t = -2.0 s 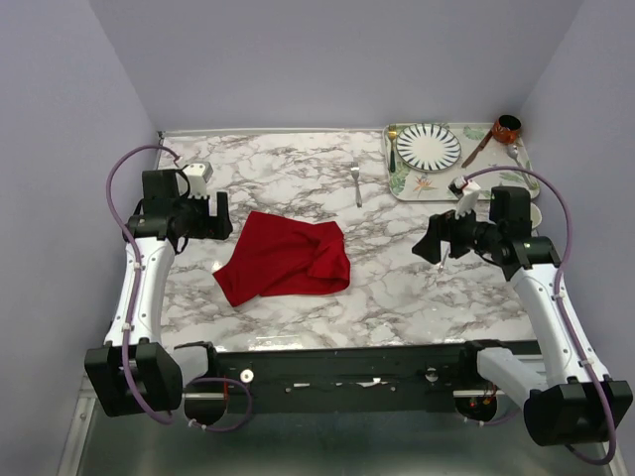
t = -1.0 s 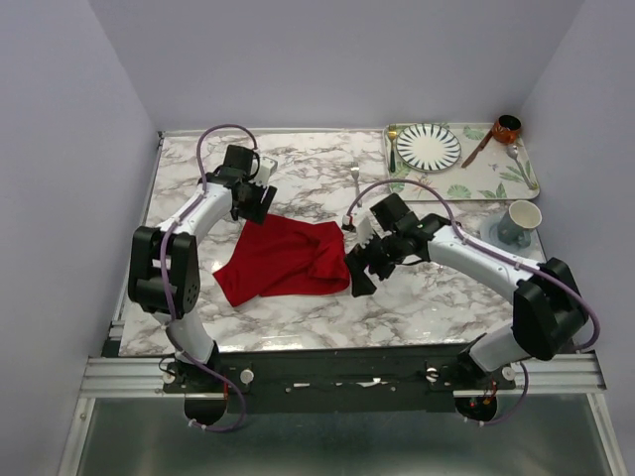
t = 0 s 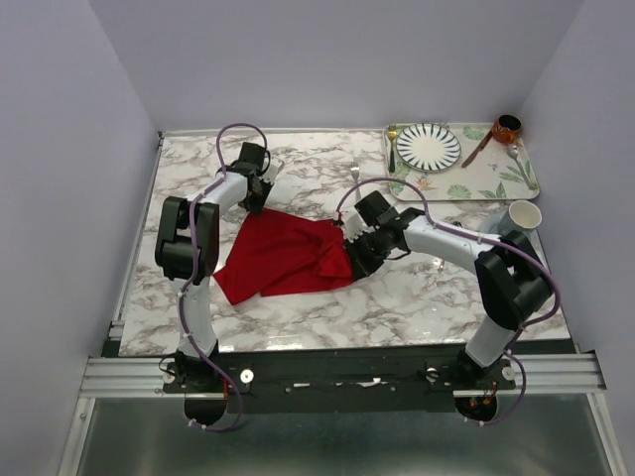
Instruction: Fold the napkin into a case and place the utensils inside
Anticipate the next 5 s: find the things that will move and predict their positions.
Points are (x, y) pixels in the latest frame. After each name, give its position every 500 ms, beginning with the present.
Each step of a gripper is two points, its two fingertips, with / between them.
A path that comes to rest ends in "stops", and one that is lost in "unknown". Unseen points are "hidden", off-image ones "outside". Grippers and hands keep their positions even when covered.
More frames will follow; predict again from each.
red cloth napkin: (285, 256) (292, 277) (295, 278) (295, 279) (295, 279) (296, 257) (300, 215) (299, 228) (306, 264) (305, 266) (304, 269)
robot's left gripper: (252, 211)/(256, 212) (225, 238)/(225, 238) (231, 237)/(231, 237) (234, 243)/(234, 243) (235, 241)/(235, 241) (224, 202)/(224, 202) (199, 163)/(199, 163) (186, 191)/(186, 191) (212, 167)/(212, 167) (234, 195)/(234, 195) (210, 185)/(235, 186)
robot's right gripper: (354, 279)/(354, 279) (382, 273)/(382, 273) (375, 259)/(391, 247) (353, 286)/(364, 274) (356, 284)/(358, 282) (375, 230)/(375, 230) (420, 168)/(420, 168) (440, 200)/(440, 200) (410, 186)/(410, 186) (379, 197)/(379, 197) (377, 189)/(388, 167)

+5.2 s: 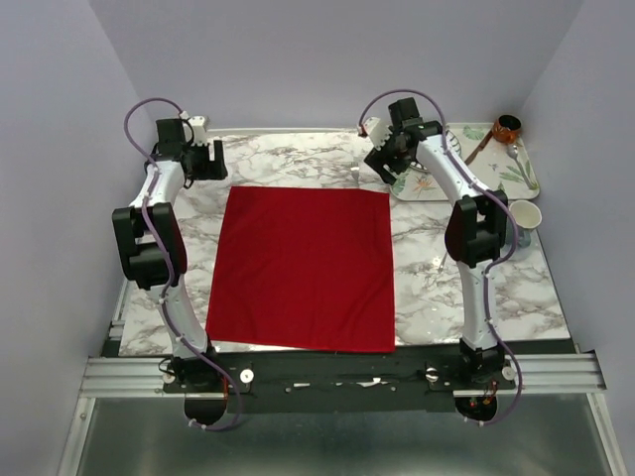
robot's left gripper: (202, 173)/(226, 173) (223, 185)/(238, 186) (231, 186)/(233, 187) (222, 190)/(222, 190) (224, 190)/(224, 190) (224, 190)/(224, 190) (224, 190)/(224, 190) (224, 191)/(224, 191) (224, 191)/(224, 191) (227, 194)/(227, 194) (221, 186)/(221, 186)
robot's right gripper: (383, 182)/(397, 163) (377, 199)/(394, 189) (380, 200)/(397, 193) (376, 195)/(389, 192) (364, 185)/(377, 182) (365, 183)/(377, 181) (362, 187)/(373, 184) (362, 189)/(368, 187) (367, 189)/(368, 188) (368, 186)/(368, 186) (370, 176)/(370, 176)

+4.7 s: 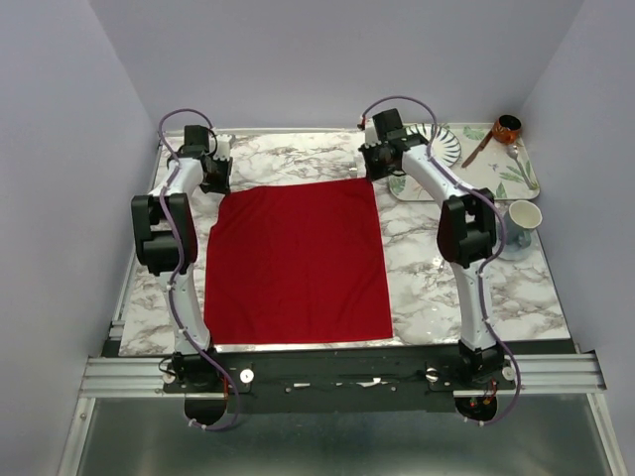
red cloth napkin: (298, 265) (298, 271) (298, 282) (296, 286) (294, 277) (294, 271) (291, 280) (290, 284) (290, 289) stops
robot's left gripper: (228, 193)/(228, 193) (219, 197)/(219, 197) (220, 252)/(220, 252) (222, 268)/(222, 268) (217, 240)/(217, 240) (202, 212)/(202, 212) (196, 219)/(196, 219) (197, 229)/(197, 229) (204, 268)/(204, 268) (205, 281)/(205, 281) (204, 286)/(205, 286)
robot's right gripper: (367, 180)/(367, 180) (371, 187)/(371, 187) (381, 233)/(381, 233) (380, 252)/(380, 252) (377, 222)/(377, 222) (377, 205)/(377, 205) (381, 221)/(381, 221) (382, 229)/(382, 229) (376, 270)/(376, 270) (375, 287)/(375, 287) (374, 295)/(374, 295)

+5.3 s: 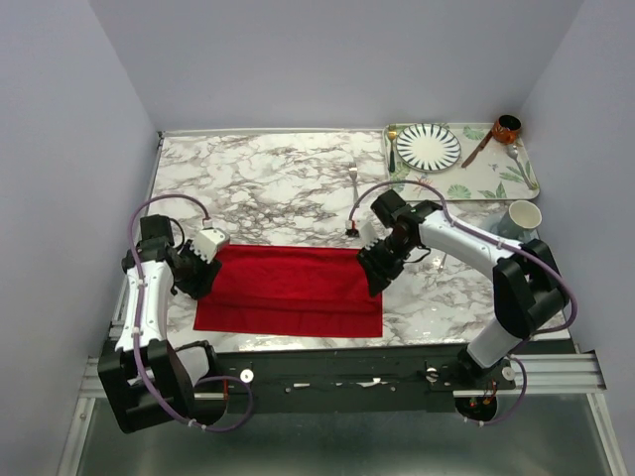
red cloth napkin: (290, 291) (290, 291) (290, 291) (290, 291) (290, 291) (292, 285) (295, 279) (297, 274) stops
robot's left gripper: (196, 278)/(210, 290) (203, 276)/(215, 283) (208, 295)/(212, 299) (203, 306)/(208, 312) (205, 311)/(208, 316) (206, 312)/(210, 317) (212, 296)/(215, 299) (228, 292)/(228, 292) (229, 292)/(229, 292) (228, 292)/(228, 292) (224, 290)/(226, 292)
robot's right gripper: (371, 295)/(377, 288) (365, 293)/(370, 289) (370, 307)/(373, 304) (375, 318)/(378, 314) (371, 319)/(374, 312) (364, 312)/(367, 305) (373, 288)/(377, 282) (378, 286)/(381, 278) (383, 308)/(384, 299) (382, 302)/(382, 299) (381, 296)/(381, 296)

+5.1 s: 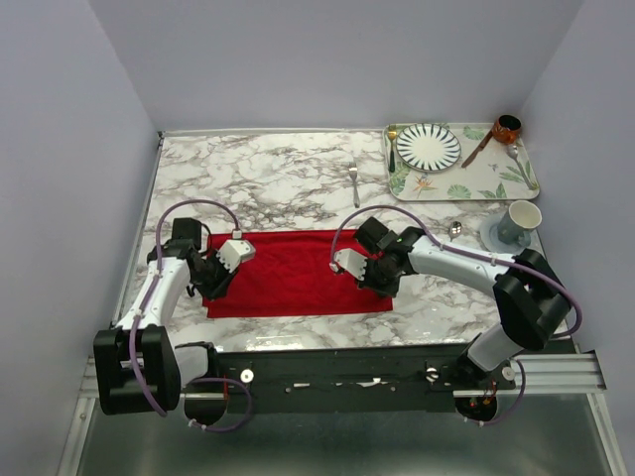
robot's left gripper: (224, 291)/(226, 294) (220, 302)/(223, 306) (219, 302)/(221, 307) (219, 303)/(220, 304) (220, 302)/(220, 302) (213, 295)/(218, 304) (214, 299)/(216, 303) (215, 301)/(215, 301) (213, 298)/(216, 306) (215, 301)/(216, 304) (215, 299)/(215, 300)

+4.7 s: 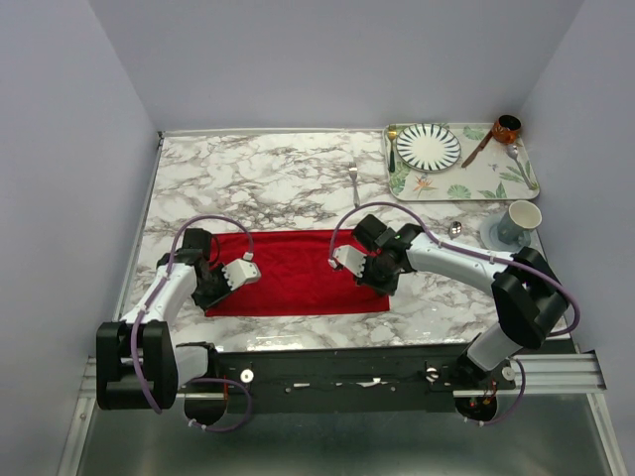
robot's left gripper: (215, 301)/(216, 304) (215, 298)/(215, 298) (214, 300)/(214, 300) (214, 305)/(214, 305) (217, 309)/(217, 309) (217, 309)/(218, 311) (219, 261)/(232, 282) (229, 206)/(255, 222) (256, 216)/(278, 221) (267, 231)/(285, 232) (266, 241)/(280, 236)
robot's right gripper: (380, 294)/(380, 294) (379, 292)/(379, 292) (380, 293)/(380, 293) (381, 296)/(381, 296) (384, 301)/(384, 301) (384, 303)/(384, 303) (362, 276)/(372, 254) (327, 221)/(346, 203) (311, 221)/(326, 214) (317, 226)/(328, 229) (330, 232)/(340, 240)

